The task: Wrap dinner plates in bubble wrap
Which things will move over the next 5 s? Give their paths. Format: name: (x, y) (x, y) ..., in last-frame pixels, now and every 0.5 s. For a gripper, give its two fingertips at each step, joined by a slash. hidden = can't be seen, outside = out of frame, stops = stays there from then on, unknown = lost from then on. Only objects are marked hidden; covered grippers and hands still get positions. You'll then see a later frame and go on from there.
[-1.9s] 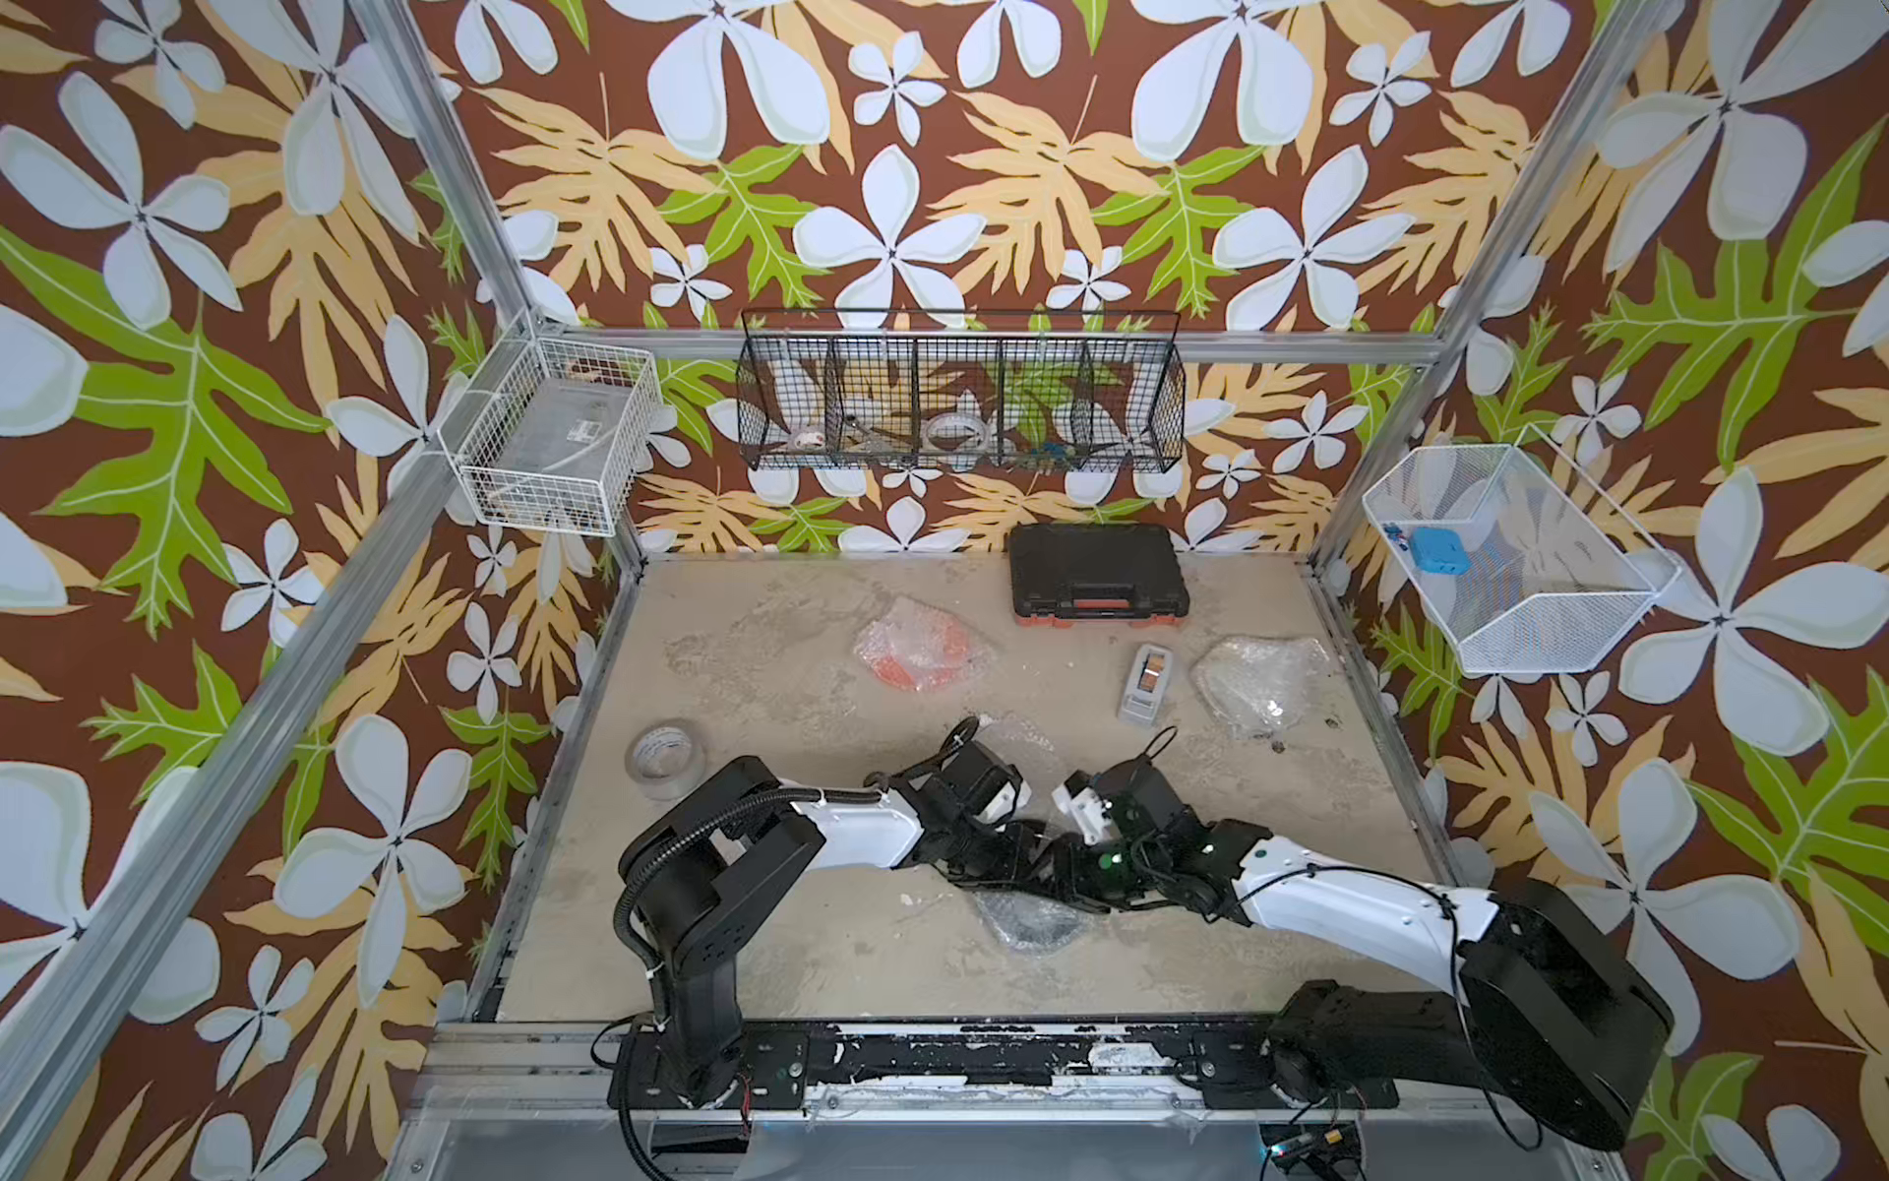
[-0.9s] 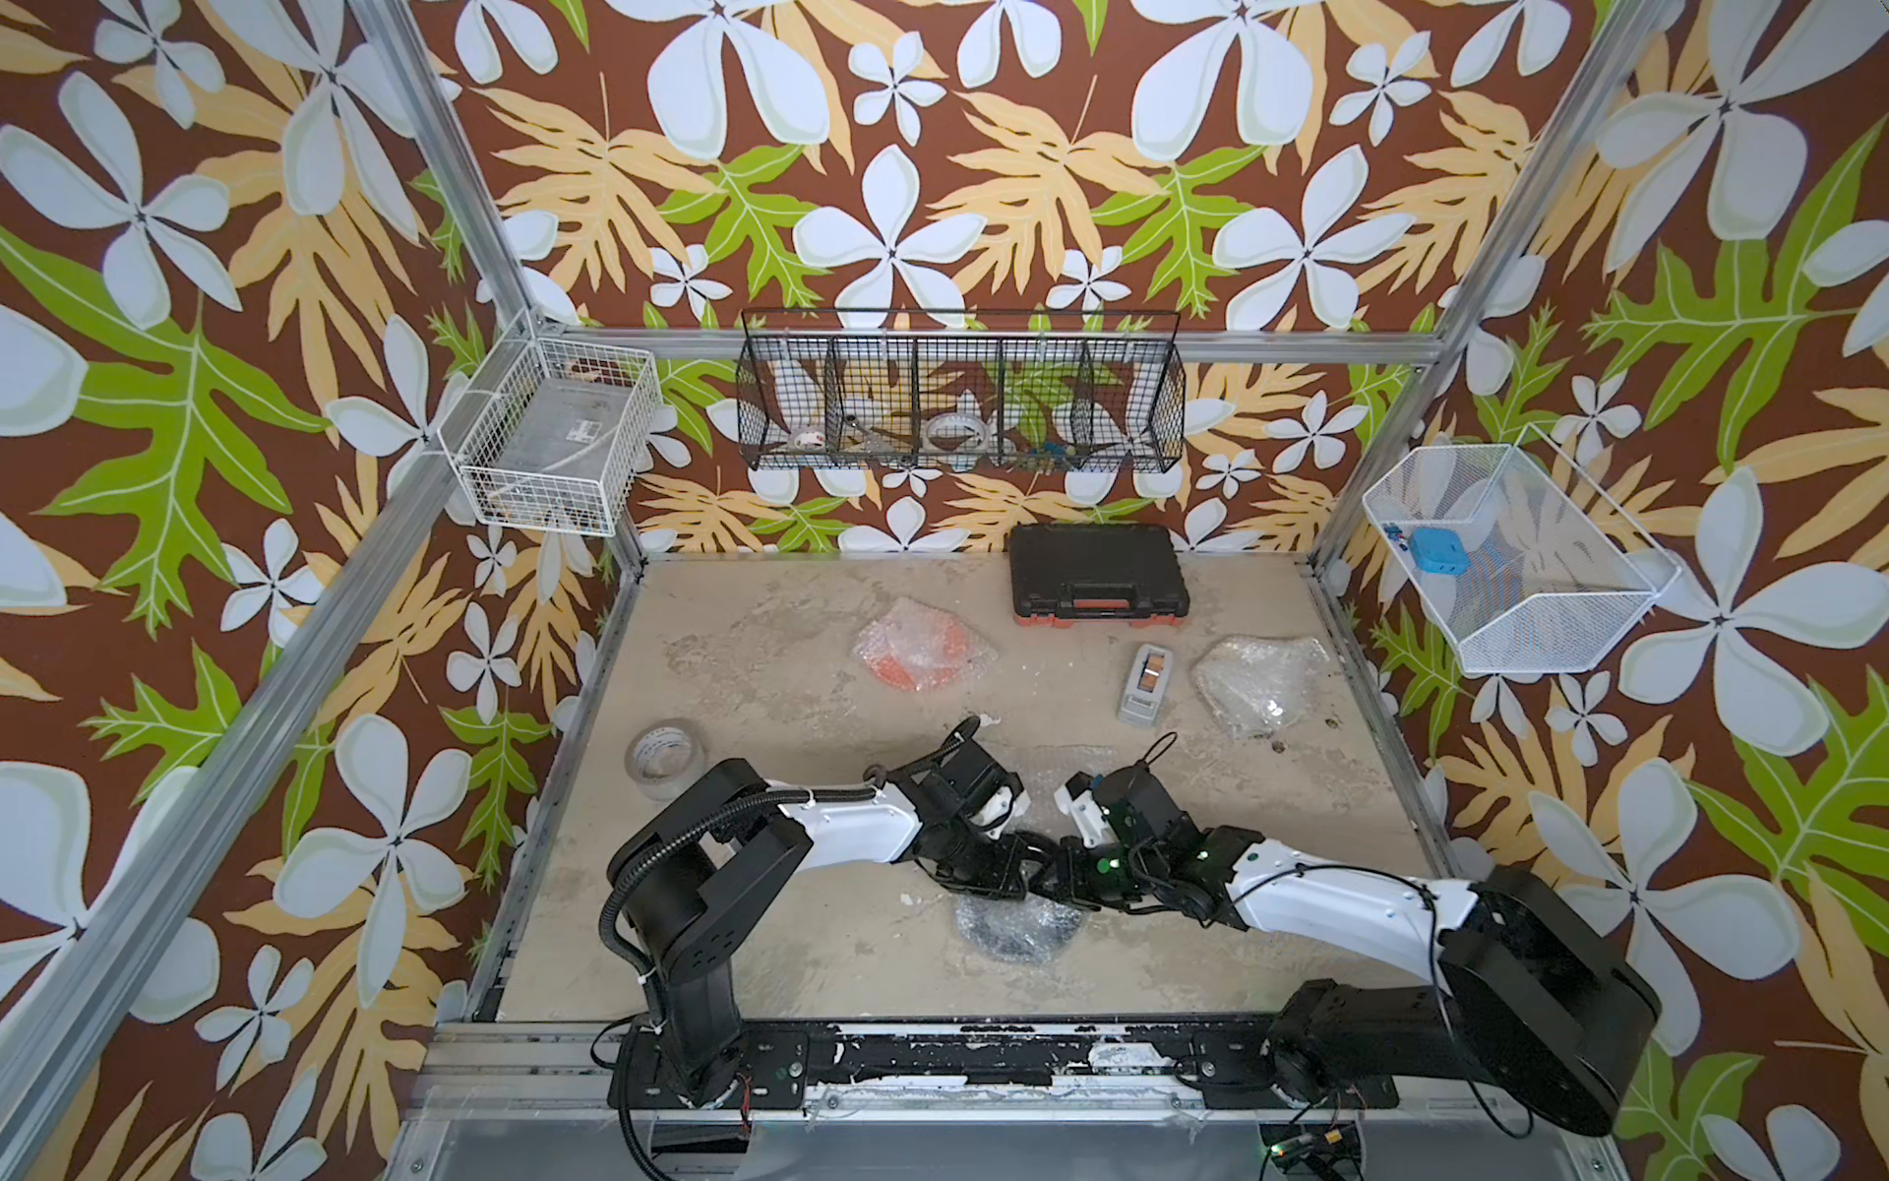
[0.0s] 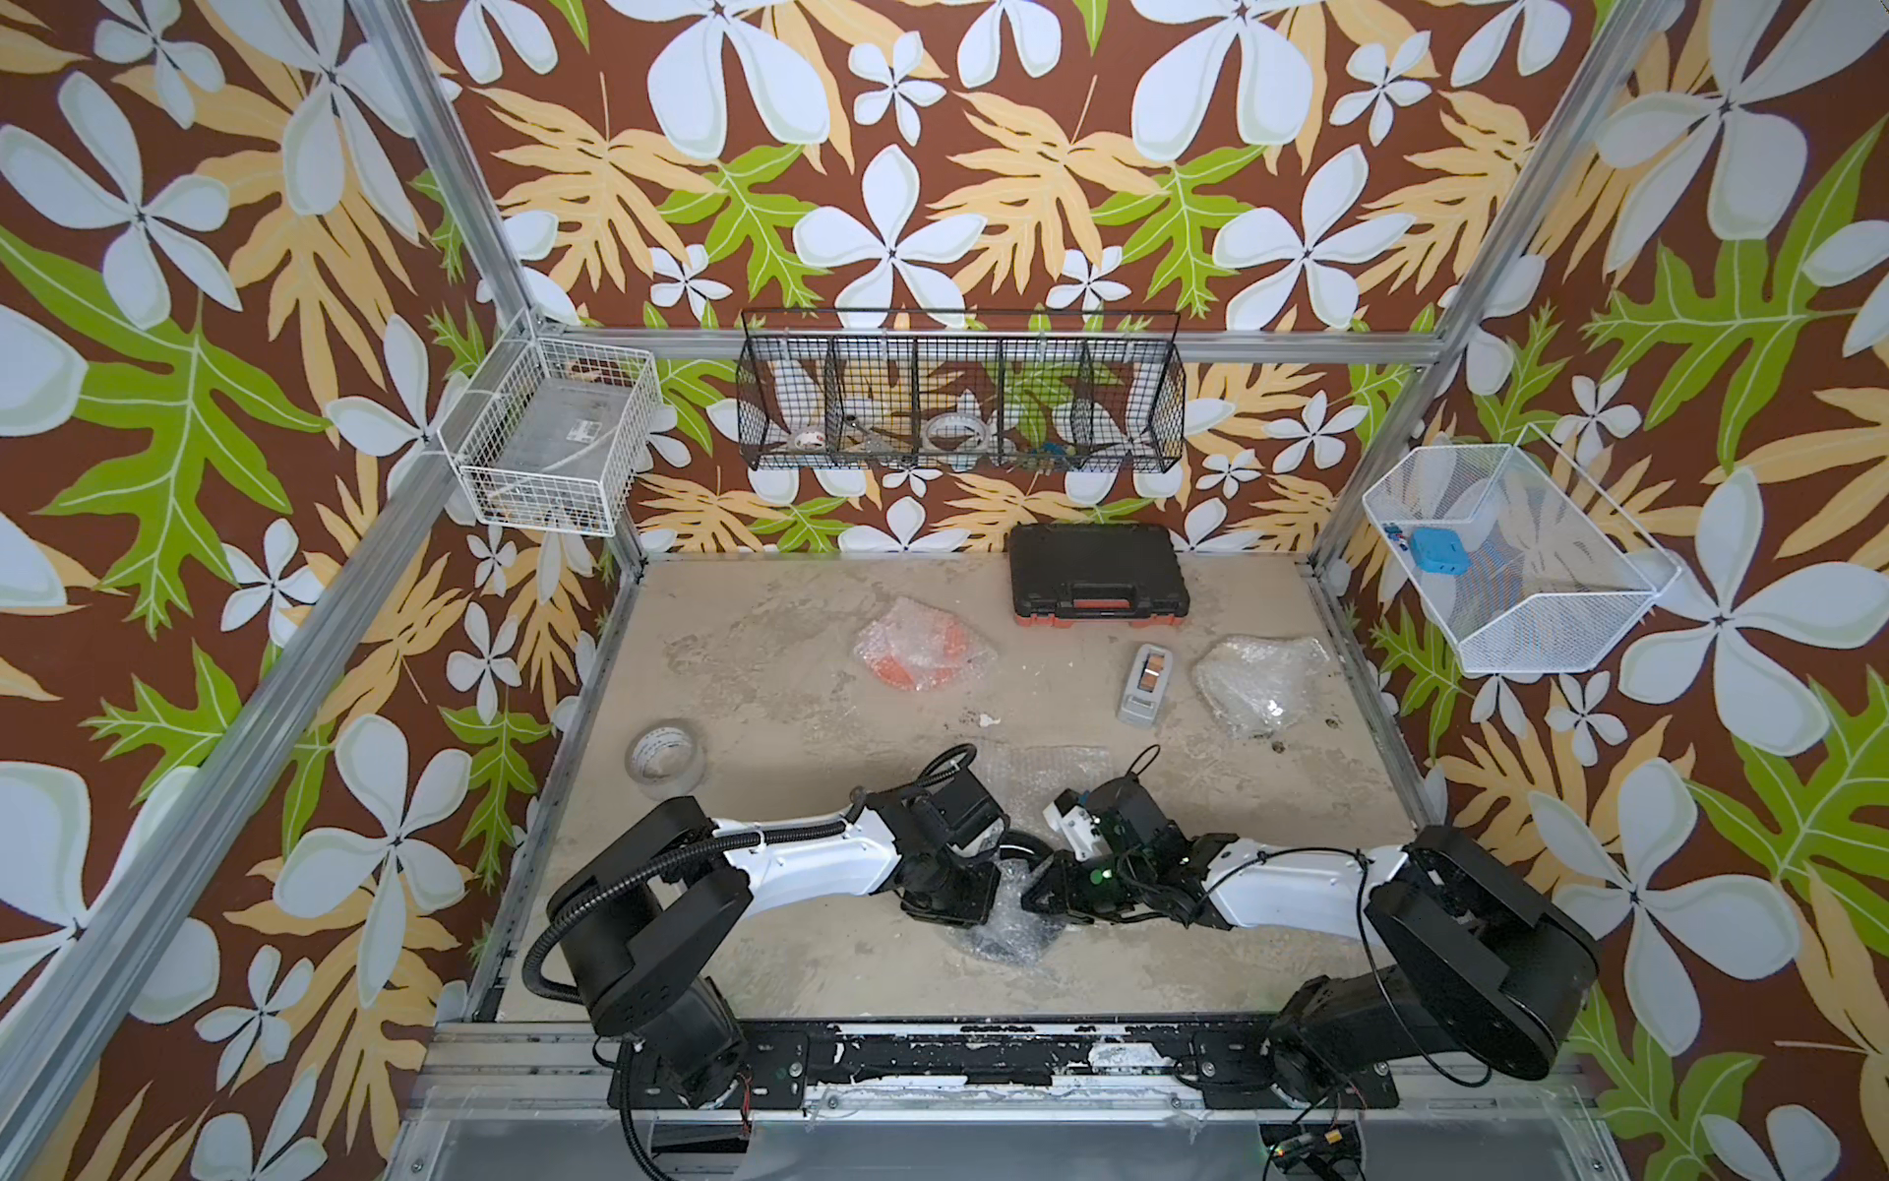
clear bubble wrap sheet: (1027, 856) (1033, 856) (1036, 856) (1036, 856) (1036, 856) (1036, 856) (1009, 880) (1008, 890) stops
robot's left gripper: (981, 918)/(981, 918) (991, 916)/(992, 916) (994, 916)/(994, 916) (993, 915)/(993, 915) (993, 915)/(993, 915) (993, 916)/(993, 916) (991, 915)/(991, 915) (991, 913)/(991, 913) (965, 775)/(986, 772) (952, 781)/(990, 778) (985, 788)/(993, 787)
robot's right gripper: (1026, 905)/(1026, 905) (1099, 799)/(1106, 802) (1120, 775)/(1140, 789) (1089, 775)/(1100, 783) (1097, 776)/(1098, 778) (1096, 774)/(1096, 774) (1026, 878)/(1026, 878) (995, 935)/(995, 935) stops

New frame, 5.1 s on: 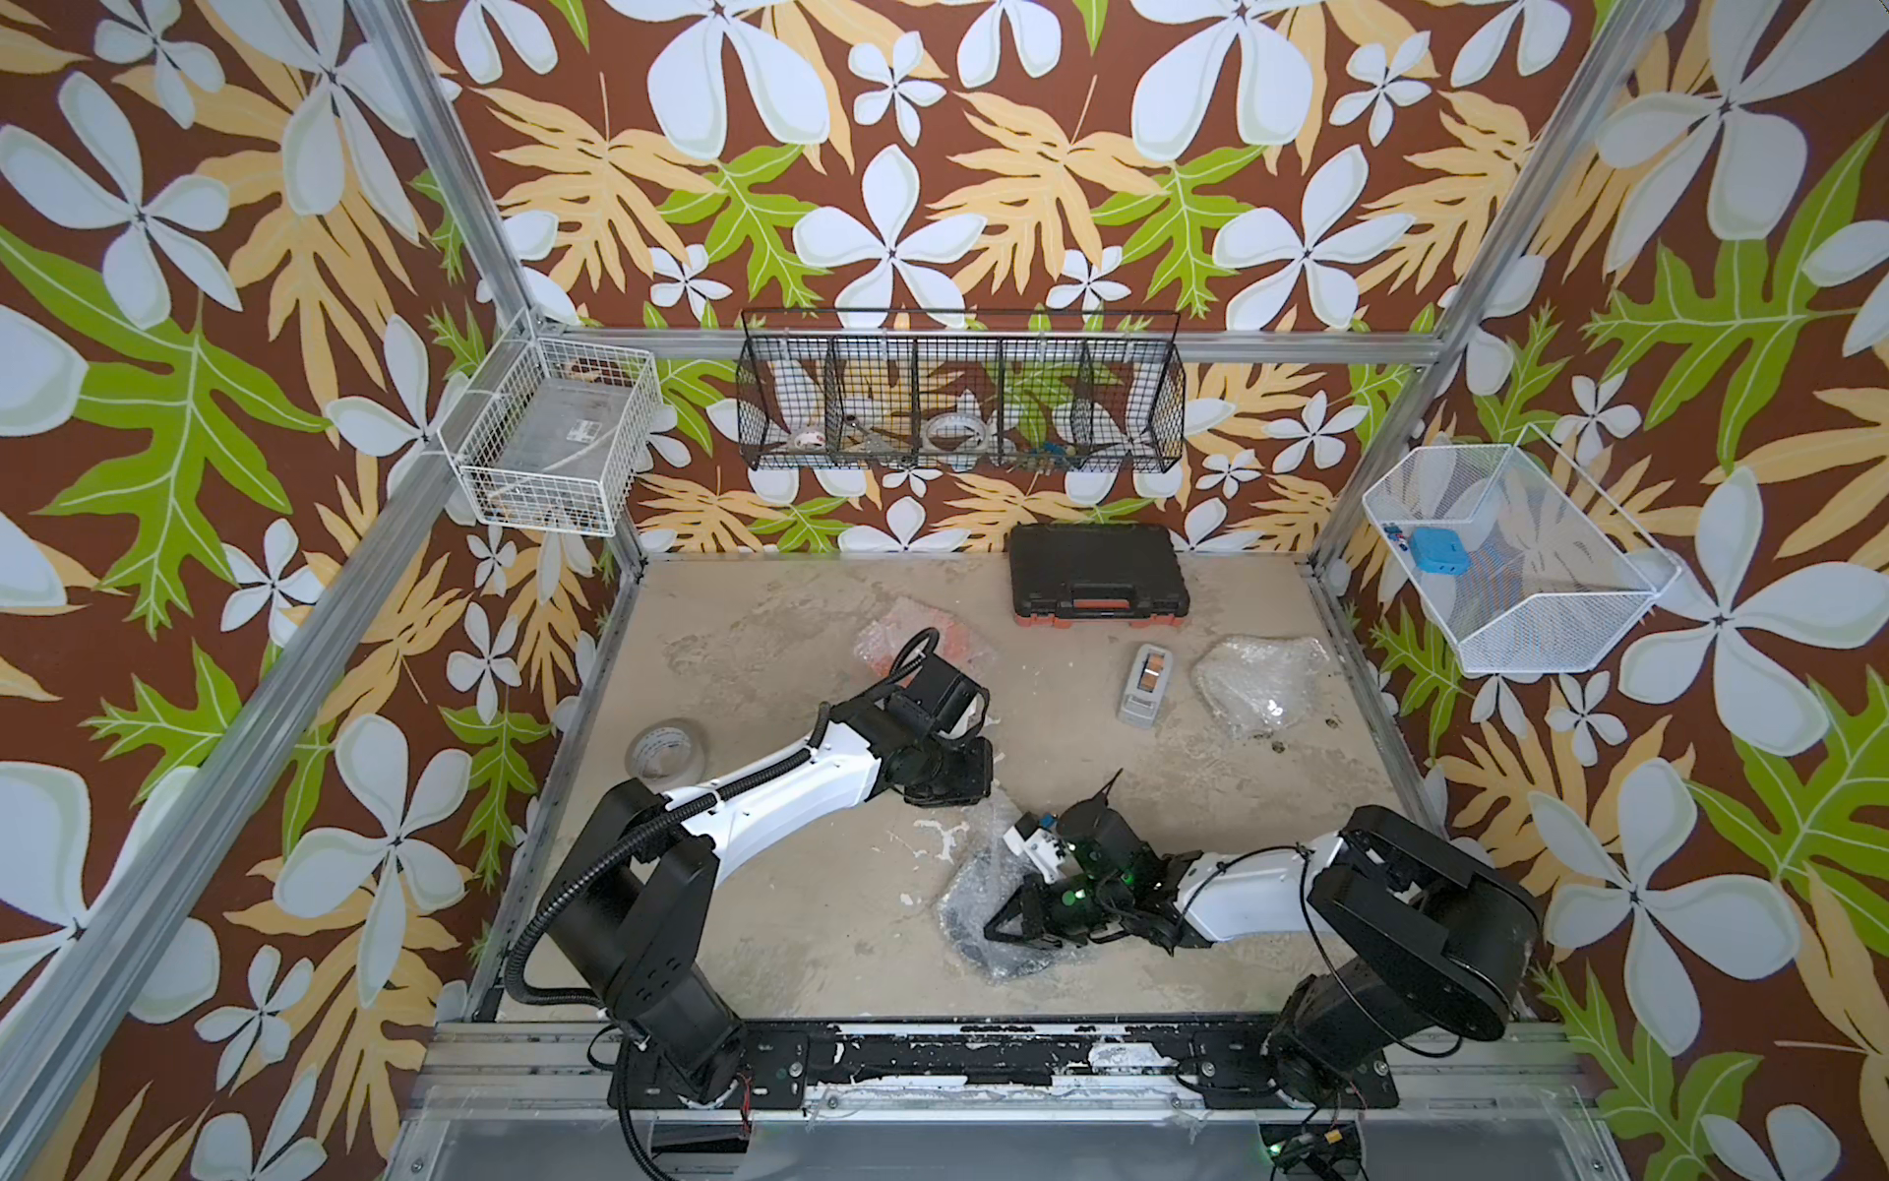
clear bubble wrap sheet: (1003, 895) (1003, 903) (1012, 909) (1009, 912) (1006, 912) (1015, 924) (1001, 926) (992, 927) (1006, 941) stops
robot's left gripper: (987, 787)/(991, 787) (984, 884)/(984, 883) (998, 918)/(998, 918) (993, 910)/(993, 910) (1007, 914)/(1007, 914) (1003, 954)/(1003, 954) (995, 951)/(997, 951) (990, 876)/(1001, 874) (978, 938)/(979, 938) (1003, 899)/(1006, 898) (989, 924)/(989, 924)
robot's right gripper: (989, 937)/(990, 937) (988, 937)/(988, 937) (992, 931)/(1001, 933) (1016, 936)/(1016, 936) (1003, 937)/(1003, 937) (1016, 903)/(1017, 903) (1009, 939)/(1010, 939) (1008, 937)/(1009, 937) (1006, 901)/(1006, 901) (1003, 892)/(1003, 892) (1012, 881)/(1013, 880)

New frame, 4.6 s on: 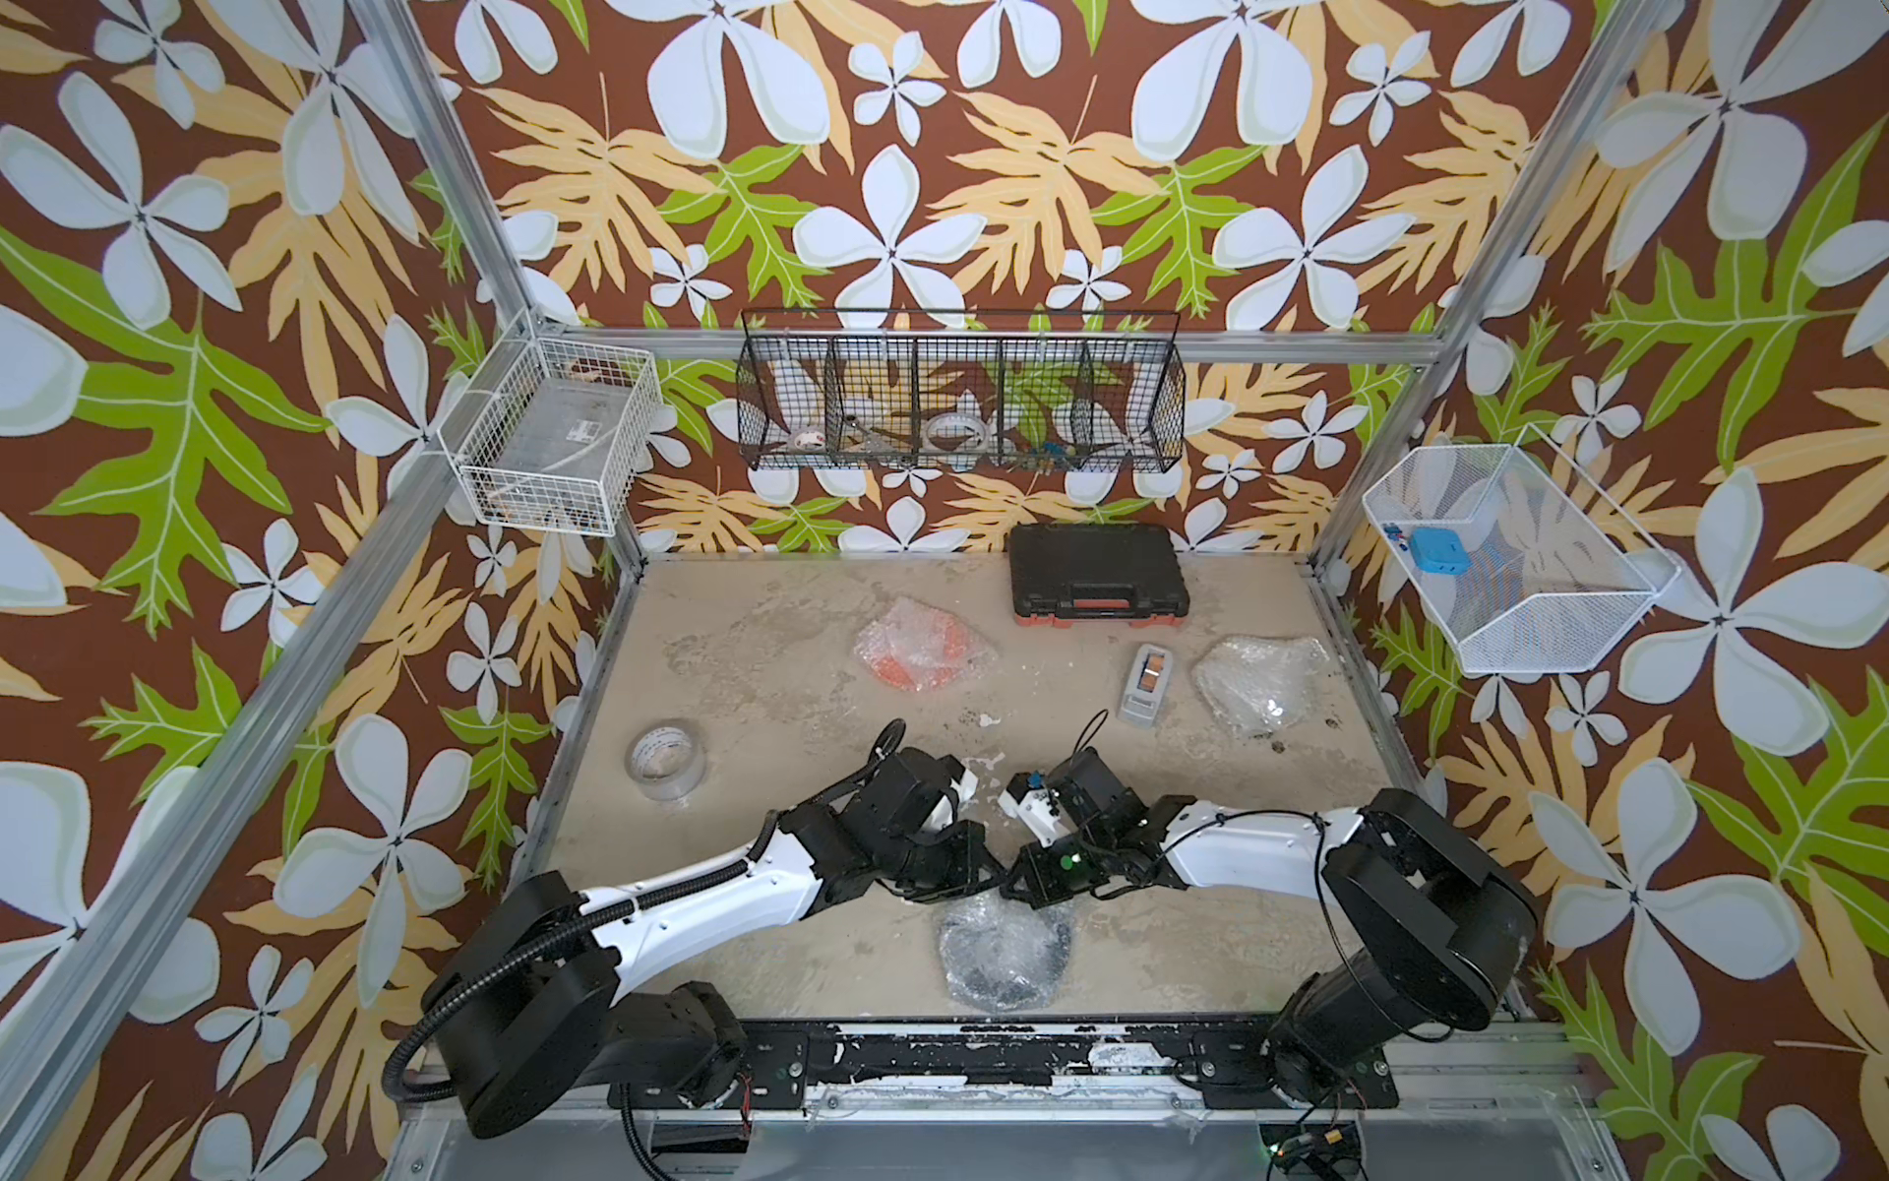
dark dinner plate: (1006, 948) (1010, 946) (1010, 943) (996, 934) (988, 925) (1001, 914) stops
clear bubble wrap sheet: (1006, 945) (1010, 940) (1009, 934) (995, 925) (985, 916) (998, 905) (1010, 894) stops
robot's left gripper: (1005, 876)/(1008, 876) (990, 926)/(991, 925) (993, 927)/(993, 927) (978, 929)/(979, 929) (975, 921)/(976, 920) (979, 871)/(979, 871) (980, 887)/(981, 887) (976, 890)/(977, 890) (967, 910)/(968, 910) (992, 898)/(992, 898) (995, 904)/(995, 904)
robot's right gripper: (1004, 892)/(1005, 892) (1006, 881)/(1023, 877) (1011, 921)/(1015, 920) (1012, 958)/(1012, 958) (995, 916)/(995, 915) (1010, 902)/(1010, 901) (1018, 890)/(1018, 890) (996, 880)/(996, 880) (1017, 884)/(1017, 884) (1016, 883)/(1017, 883) (1058, 800)/(1060, 800)

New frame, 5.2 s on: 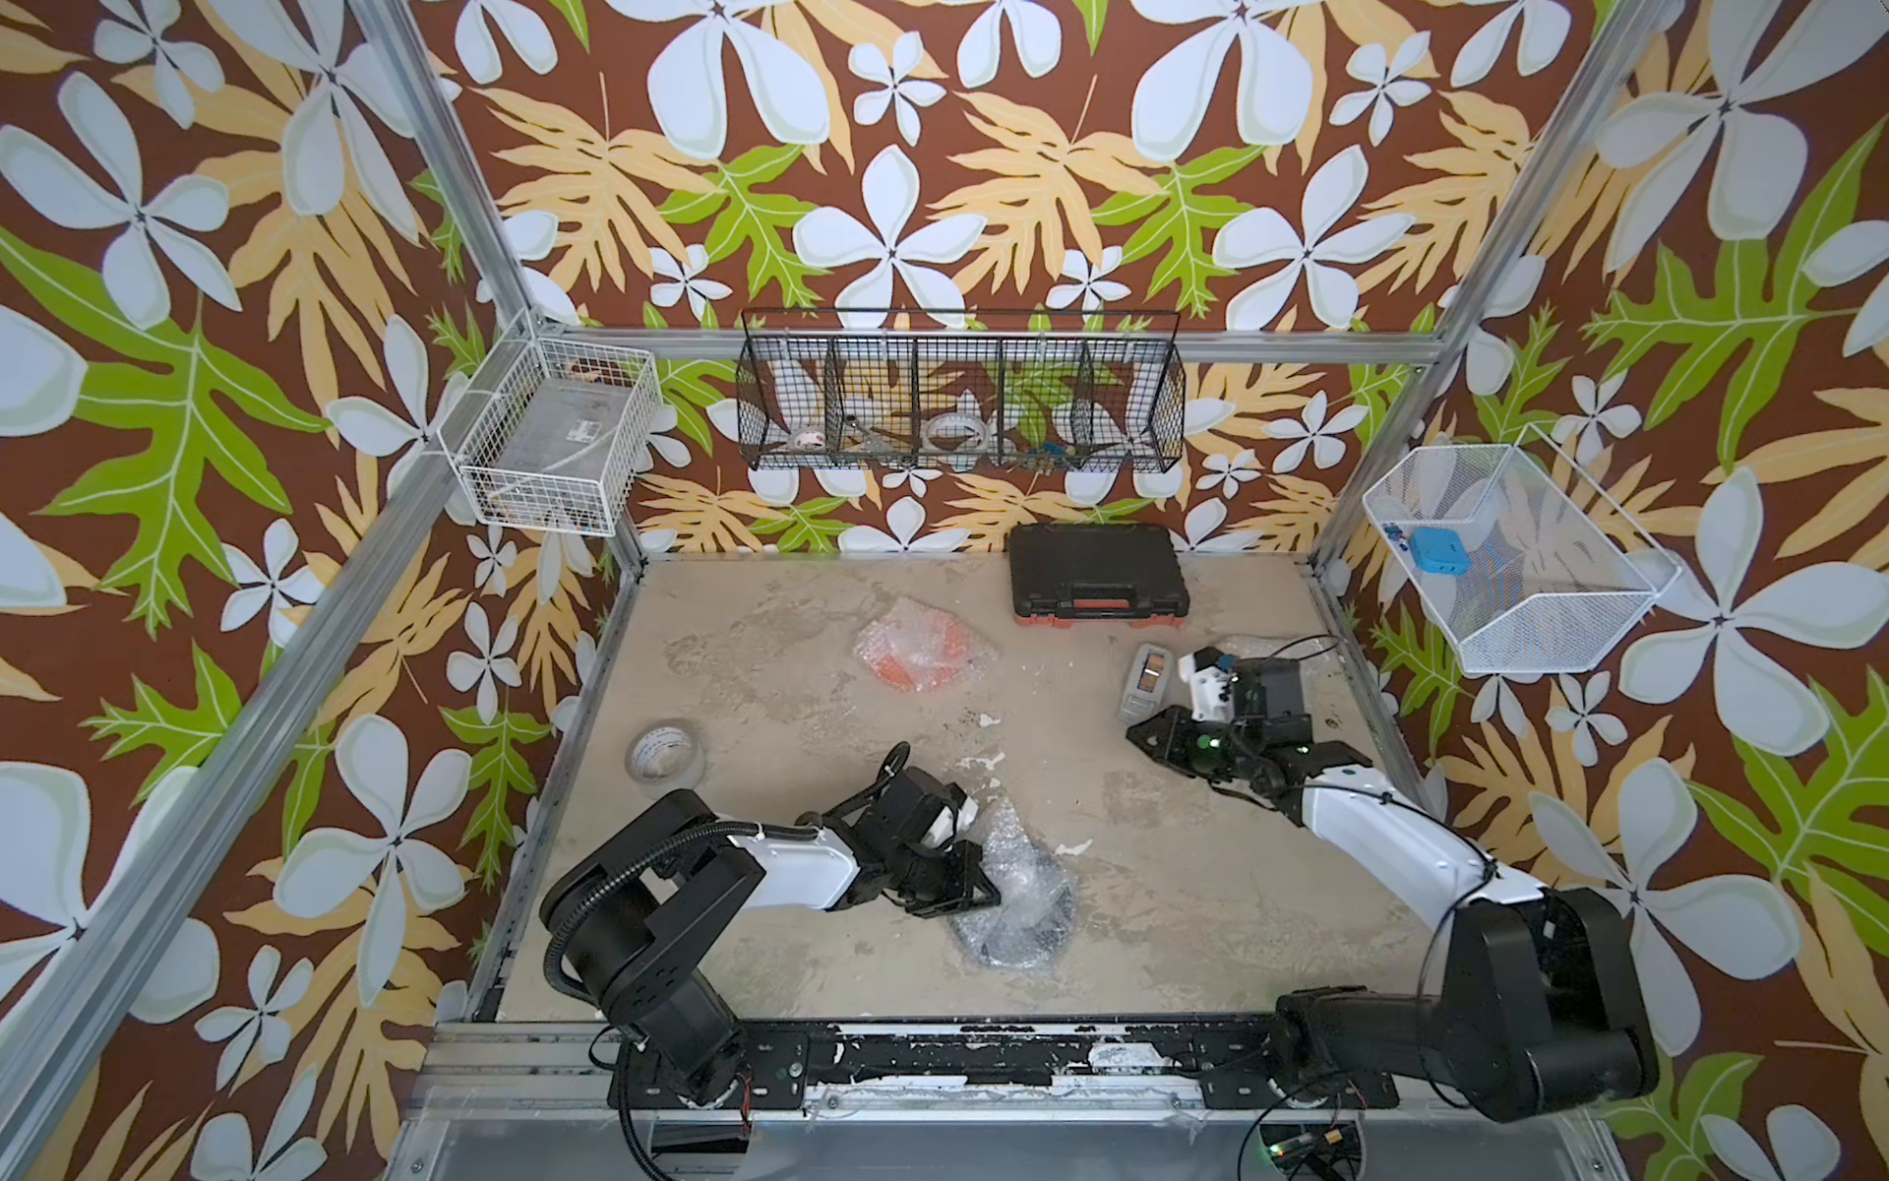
robot's right gripper: (1126, 734)/(1133, 737) (1177, 669)/(1186, 681) (1146, 687)/(1154, 698) (1140, 688)/(1147, 698) (1137, 687)/(1142, 695) (1140, 692)/(1141, 692) (1142, 687)/(1142, 688) (1125, 757)/(1125, 757) (1109, 822)/(1109, 822) (1103, 843)/(1108, 851) (1144, 730)/(1153, 743)

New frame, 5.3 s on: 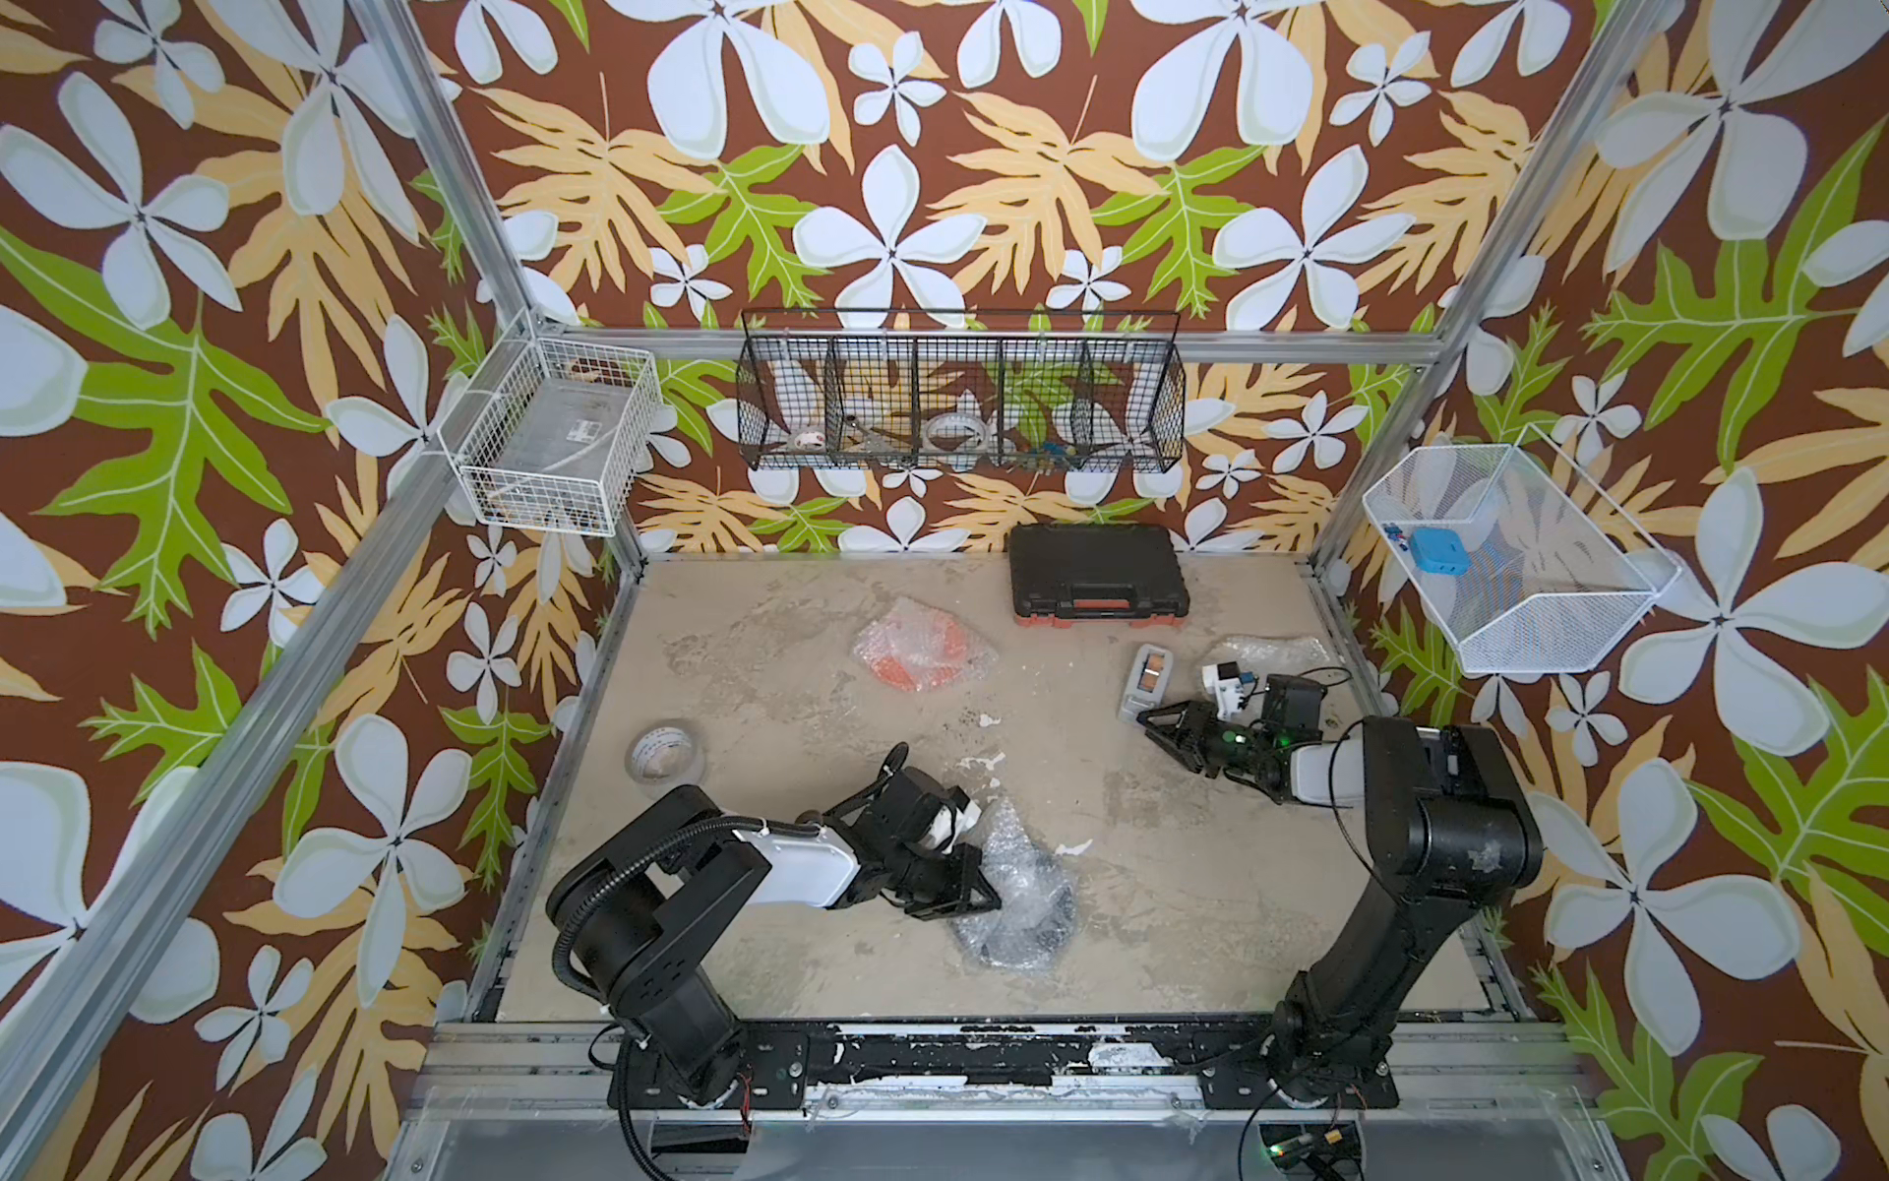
robot's right gripper: (1140, 716)/(1147, 729) (1129, 705)/(1134, 715) (1129, 710)/(1131, 714) (1130, 713)/(1130, 713) (1133, 729)/(1133, 729) (1136, 712)/(1136, 712) (1122, 752)/(1122, 752) (1097, 891)/(1098, 890) (1049, 920)/(1050, 920) (994, 853)/(995, 853) (980, 840)/(980, 839)

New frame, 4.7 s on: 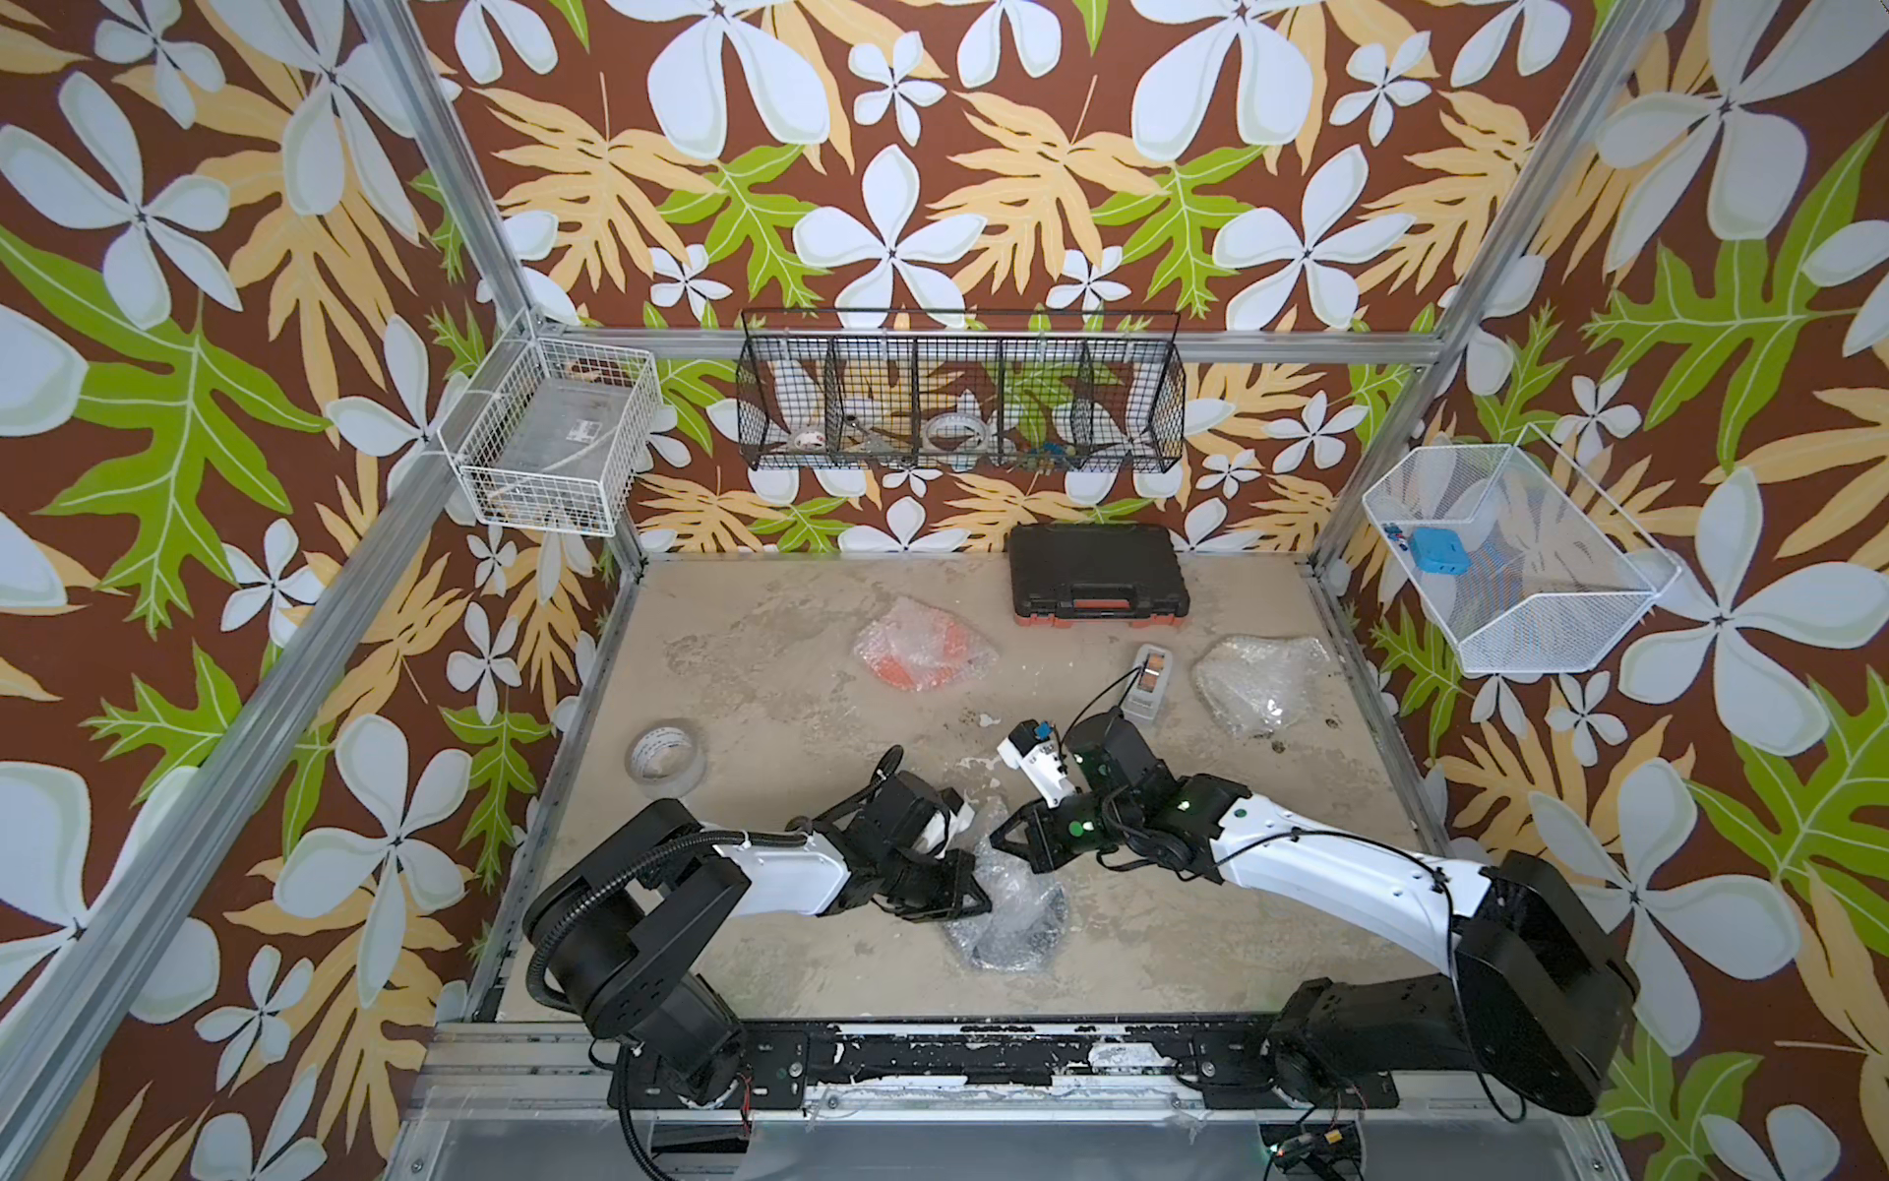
robot's right gripper: (992, 841)/(992, 841) (981, 841)/(981, 841) (984, 808)/(1004, 797) (981, 804)/(995, 798) (977, 847)/(986, 846) (1000, 899)/(1008, 899) (1015, 923)/(1024, 923) (1031, 941)/(1039, 939) (1049, 924)/(1059, 923) (1058, 912)/(1075, 916) (1048, 899)/(1051, 900)

